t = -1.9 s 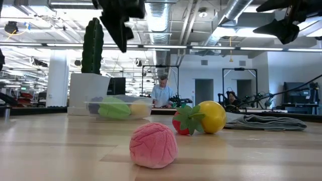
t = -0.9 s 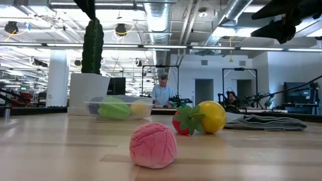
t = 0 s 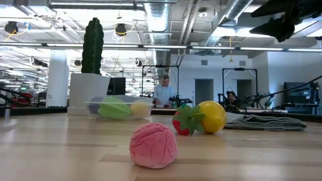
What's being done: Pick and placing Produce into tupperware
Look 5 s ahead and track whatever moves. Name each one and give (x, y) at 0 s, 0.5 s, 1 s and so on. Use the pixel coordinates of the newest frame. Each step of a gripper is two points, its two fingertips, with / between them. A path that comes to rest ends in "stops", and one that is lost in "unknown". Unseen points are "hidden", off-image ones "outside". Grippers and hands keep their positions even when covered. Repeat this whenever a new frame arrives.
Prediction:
robot's left gripper: outside (9, 6)/outside outside outside outside outside outside outside outside (27, 108)/(23, 107) (79, 69)/(80, 69)

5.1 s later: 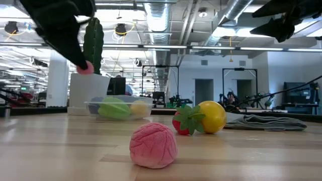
small pink toy fruit: (85, 68) (104, 83) (115, 87) hidden hidden hidden hidden hidden hidden hidden hidden
robot's left gripper: (84, 69)/(85, 69) (105, 82)/(106, 82) (115, 88)/(117, 88) (116, 89)/(118, 88) (116, 89)/(119, 88) (118, 87)/(119, 85) (109, 82)/(108, 78) (81, 81)/(79, 78) (60, 73)/(60, 68) (48, 65)/(48, 57) (39, 61)/(38, 50)
robot's right gripper: (252, 16)/(250, 33) (252, 16)/(250, 33) (253, 18)/(251, 36) (253, 19)/(252, 37) (252, 20)/(252, 38) (259, 31)/(257, 50) (267, 56)/(248, 68) (255, 80)/(228, 86) (245, 94)/(212, 96) (242, 97)/(204, 96) (230, 100)/(193, 97)

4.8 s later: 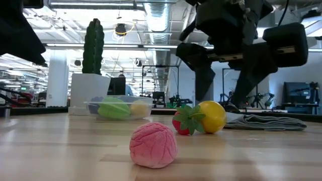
yellow lemon: (210, 117) (210, 117) (211, 117) (220, 117) (242, 117) stops
red plush strawberry: (188, 120) (188, 120) (188, 120) (189, 121) (194, 123) stops
robot's left gripper: (44, 63)/(44, 53) (38, 58)/(37, 47) (38, 58)/(37, 47) (35, 58)/(34, 47) (28, 65)/(26, 54) (28, 71)/(27, 62) stops
robot's right gripper: (234, 101)/(197, 98) (226, 97)/(189, 94) (228, 92)/(187, 88) (225, 116)/(182, 110) (239, 124)/(196, 121) (265, 122)/(222, 125) (262, 121)/(224, 126) (258, 122)/(227, 125) stops

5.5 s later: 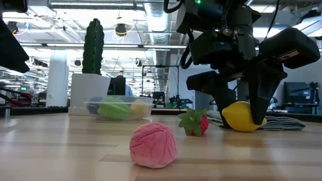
yellow lemon: (243, 117) (243, 117) (243, 117) (237, 111) (223, 96) (201, 78) (162, 59) (138, 48) (128, 70) (125, 87) (123, 92)
robot's left gripper: (28, 71)/(27, 61) (28, 71)/(27, 61) (28, 70)/(27, 61) (28, 70)/(27, 61) (28, 70)/(27, 61) (31, 69)/(30, 60) (36, 65)/(36, 56) (41, 63)/(42, 54) (46, 61)/(47, 52) stops
robot's right gripper: (256, 122)/(227, 125) (257, 122)/(227, 125) (256, 122)/(227, 125) (256, 122)/(227, 125) (254, 114)/(226, 119) (208, 80)/(191, 88) (160, 58)/(153, 64) (132, 45)/(131, 49) (120, 68)/(122, 71) (119, 89)/(122, 92) (116, 87)/(119, 90)

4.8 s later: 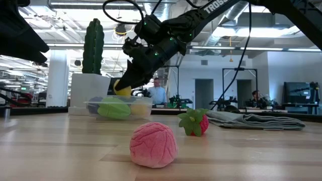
yellow lemon: (122, 88) (125, 98) stops
robot's left gripper: (46, 61)/(48, 52) (46, 61)/(48, 52) (57, 59)/(60, 52) (63, 60)/(66, 54) (57, 64)/(60, 59) (64, 55)/(67, 49) (69, 47)/(72, 39) (67, 49)/(70, 40) stops
robot's right gripper: (116, 88)/(119, 91) (118, 83)/(121, 88) (164, 62)/(159, 72) (221, 82)/(201, 97) (206, 80)/(191, 99) (225, 74)/(212, 90) (220, 89)/(206, 103) (210, 106)/(190, 113) (213, 114)/(191, 117) (211, 118)/(189, 120) (215, 122)/(191, 124)

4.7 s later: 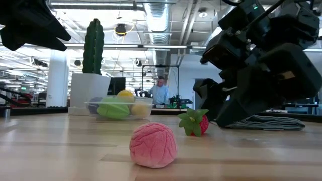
robot's right gripper: (216, 120)/(192, 123) (203, 126)/(182, 128) (199, 129)/(181, 132) (198, 131)/(185, 133) (198, 131)/(186, 134) (194, 129)/(184, 131) (193, 128)/(183, 130) (190, 125)/(181, 129) stops

